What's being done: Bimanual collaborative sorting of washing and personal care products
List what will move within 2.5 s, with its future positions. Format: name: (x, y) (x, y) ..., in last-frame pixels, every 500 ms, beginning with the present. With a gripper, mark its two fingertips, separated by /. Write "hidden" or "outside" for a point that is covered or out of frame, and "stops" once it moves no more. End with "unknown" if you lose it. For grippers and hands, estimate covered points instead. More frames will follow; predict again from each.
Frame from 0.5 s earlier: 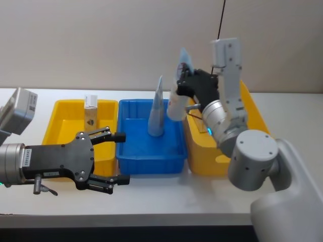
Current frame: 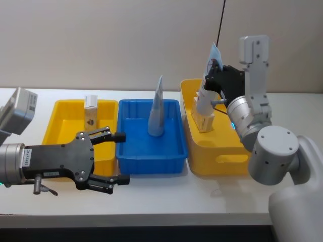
light blue and white tube: (209, 83) (218, 98) (223, 113) (225, 122) (229, 127) (234, 132)
robot's right gripper: (216, 61)/(218, 60) (224, 76)/(225, 76) (225, 92)/(227, 92) (227, 101)/(228, 101) (221, 96)/(235, 93) (205, 77)/(234, 70)

